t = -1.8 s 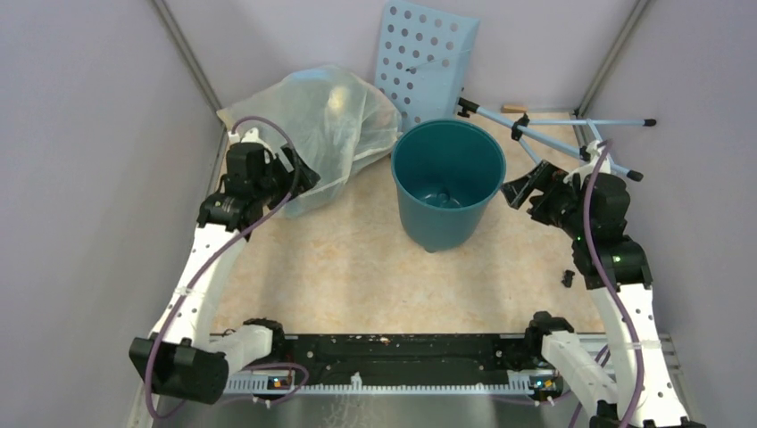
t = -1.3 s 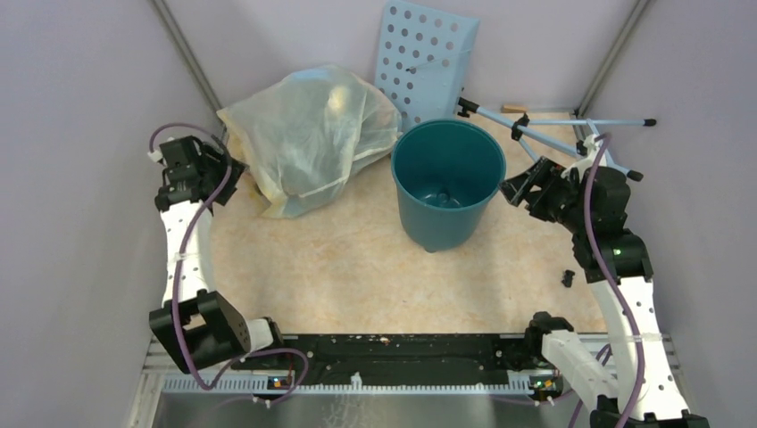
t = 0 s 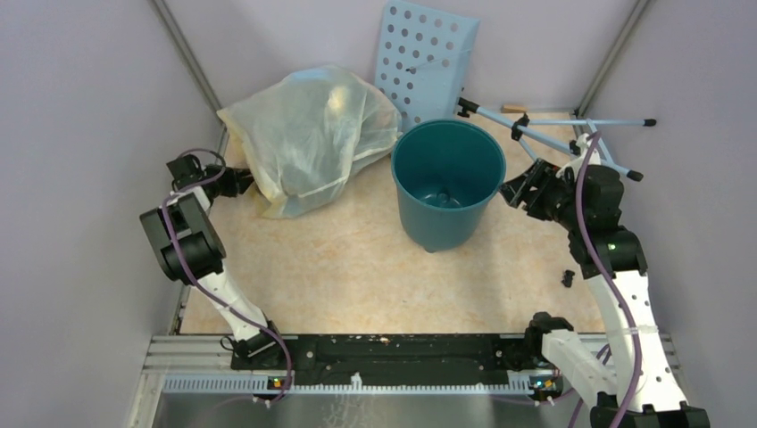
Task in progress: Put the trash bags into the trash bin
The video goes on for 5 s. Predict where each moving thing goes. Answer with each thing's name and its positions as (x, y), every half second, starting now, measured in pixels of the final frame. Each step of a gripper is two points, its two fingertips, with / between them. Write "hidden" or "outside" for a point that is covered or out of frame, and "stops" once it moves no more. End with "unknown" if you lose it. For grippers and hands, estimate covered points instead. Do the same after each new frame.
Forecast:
pink plastic bag: hidden hidden (231, 157) (280, 169) (349, 206) (357, 224) (378, 255) (390, 264) (390, 258) (387, 252) (384, 261)
teal trash bin: (447, 182) (447, 182) (447, 182) (447, 182) (436, 178) (415, 160) stops
robot's left gripper: (255, 175)/(254, 170) (220, 160)/(220, 160) (214, 152)/(214, 152) (270, 166)/(270, 166) (340, 195)/(340, 195) (350, 215)/(350, 215) (374, 247)/(374, 247) (383, 257)/(383, 257) (387, 250)/(387, 250) (373, 227)/(373, 227) (348, 261)/(348, 261)
robot's right gripper: (501, 185)/(522, 193) (502, 180)/(522, 187) (498, 178)/(519, 187) (491, 179)/(505, 190) (477, 170)/(486, 176) (449, 138)/(468, 151) (468, 148)/(497, 158) (447, 256)/(466, 259) (403, 262)/(417, 261) (433, 255)/(434, 255) (457, 249)/(470, 253)

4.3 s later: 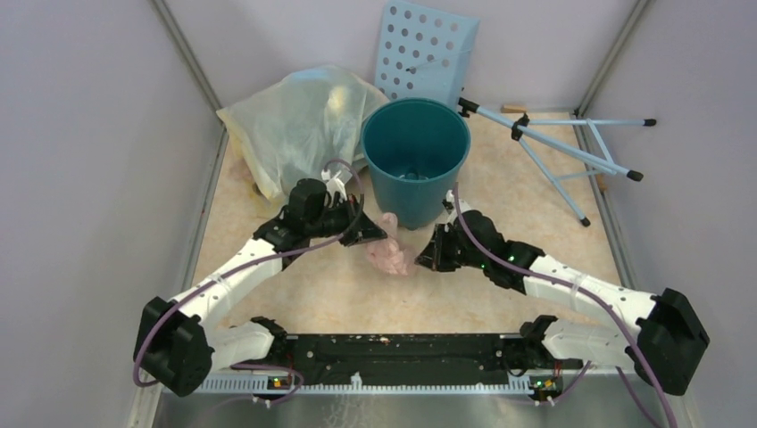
pink plastic bag: (388, 249) (385, 259) (382, 268) (381, 272) (390, 268) (400, 268) (400, 276) (404, 279) (409, 269) (411, 256) (410, 265)
robot's left gripper: (386, 235)/(386, 235) (344, 253)/(344, 253) (368, 261)/(368, 261) (374, 257)/(374, 257) (361, 256)/(361, 256) (324, 275)/(324, 275) (325, 249)/(325, 249) (336, 254)/(336, 254) (325, 256)/(325, 256) (319, 243)/(319, 243) (296, 197)/(297, 196)
robot's right gripper: (416, 259)/(417, 259) (479, 255)/(479, 255) (405, 272)/(425, 269) (393, 273)/(408, 270) (423, 273)/(423, 273) (483, 258)/(483, 259) (441, 251)/(461, 253) (414, 241)/(441, 243) (454, 227)/(455, 227) (500, 219)/(500, 219) (485, 230)/(485, 231)

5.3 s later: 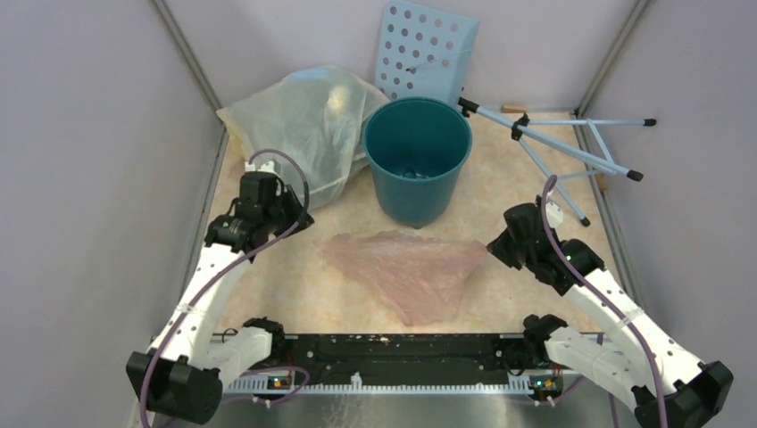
pink plastic bag: (412, 272) (415, 273) (400, 263) (383, 248) (381, 243) (389, 252) (395, 255) (394, 253) (395, 253) (396, 248) (392, 245)
robot's left gripper: (307, 222)/(312, 220) (328, 266)/(336, 261) (348, 274)/(361, 264) (352, 244)/(352, 244) (347, 246)/(347, 246) (355, 253)/(355, 253) (368, 250)/(368, 250) (369, 244)/(369, 244) (370, 240)/(372, 238) (346, 239)/(365, 225) (332, 249)/(353, 237)
robot's right gripper: (491, 245)/(491, 245) (496, 257)/(499, 259) (467, 262)/(470, 263) (466, 248)/(466, 248) (441, 241)/(456, 243) (439, 255)/(460, 253) (428, 269)/(448, 265) (421, 282)/(441, 271) (412, 257)/(413, 256) (411, 239)/(412, 239) (404, 257)/(425, 249)

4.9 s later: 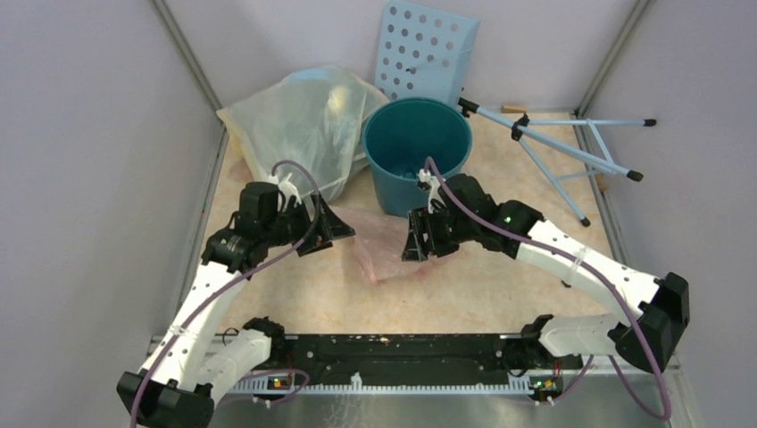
pink plastic bag: (394, 246) (383, 241) (381, 242) (390, 248) (400, 253) (401, 255) (403, 256) (406, 252) (411, 243) (405, 236) (405, 233)
robot's left gripper: (333, 243)/(353, 231) (334, 263)/(354, 251) (345, 259)/(365, 245) (351, 237)/(370, 224) (345, 205)/(371, 212) (354, 223)/(384, 239) (342, 237)/(343, 237) (331, 233)/(331, 233) (336, 238)/(363, 241) (330, 248)/(353, 246) (332, 244)/(349, 240)
robot's right gripper: (403, 256)/(421, 251) (409, 274)/(426, 250) (403, 267)/(412, 241) (399, 248)/(399, 248) (400, 236)/(400, 236) (395, 240)/(395, 240) (399, 241)/(400, 241) (413, 235)/(413, 235) (418, 223)/(419, 223) (411, 216)/(411, 216) (416, 214)/(416, 215)

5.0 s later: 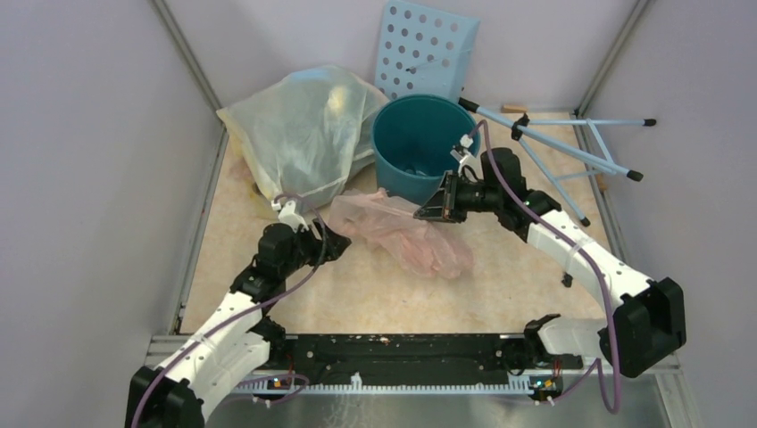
pink plastic bag: (405, 233) (405, 234) (407, 239) (406, 249) (405, 249) (407, 249) (407, 249) (406, 247) (413, 253) (417, 251) (416, 244)
robot's left gripper: (332, 244)/(349, 240) (340, 231)/(353, 227) (330, 206)/(330, 206) (337, 241)/(337, 241) (344, 243)/(344, 243) (345, 244)/(345, 244) (345, 242)/(345, 242) (342, 238)/(342, 238) (323, 251)/(323, 251) (324, 249)/(324, 249) (335, 228)/(335, 228)
robot's right gripper: (416, 214)/(416, 214) (415, 215)/(416, 215) (435, 219)/(435, 220) (449, 225)/(466, 224) (445, 273)/(461, 270) (434, 265)/(446, 261) (434, 271)/(443, 266) (448, 265)/(448, 265) (499, 209)/(500, 209) (524, 208)/(525, 208) (522, 222)/(523, 223)

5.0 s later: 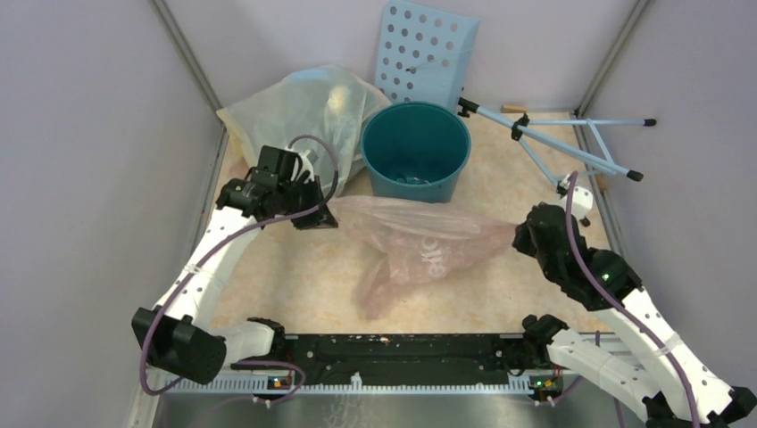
pink plastic bag: (416, 244) (401, 248) (407, 268) (405, 274) (417, 278) stops
robot's left gripper: (336, 224)/(336, 224) (347, 232)/(347, 232) (326, 294)/(326, 294) (327, 314)/(327, 314) (303, 260)/(336, 255) (329, 236)/(359, 233) (337, 236)/(366, 238) (337, 258)/(356, 259) (341, 266)/(341, 266) (329, 245)/(354, 249) (353, 234)/(377, 241)
robot's right gripper: (519, 227)/(520, 227) (479, 252)/(503, 271) (469, 271)/(487, 292) (465, 276)/(484, 296) (466, 275)/(492, 289) (469, 250)/(496, 261) (468, 279)/(490, 295) (474, 286)/(480, 291) (487, 275)/(488, 276) (490, 277)/(491, 278) (483, 275)/(483, 275)

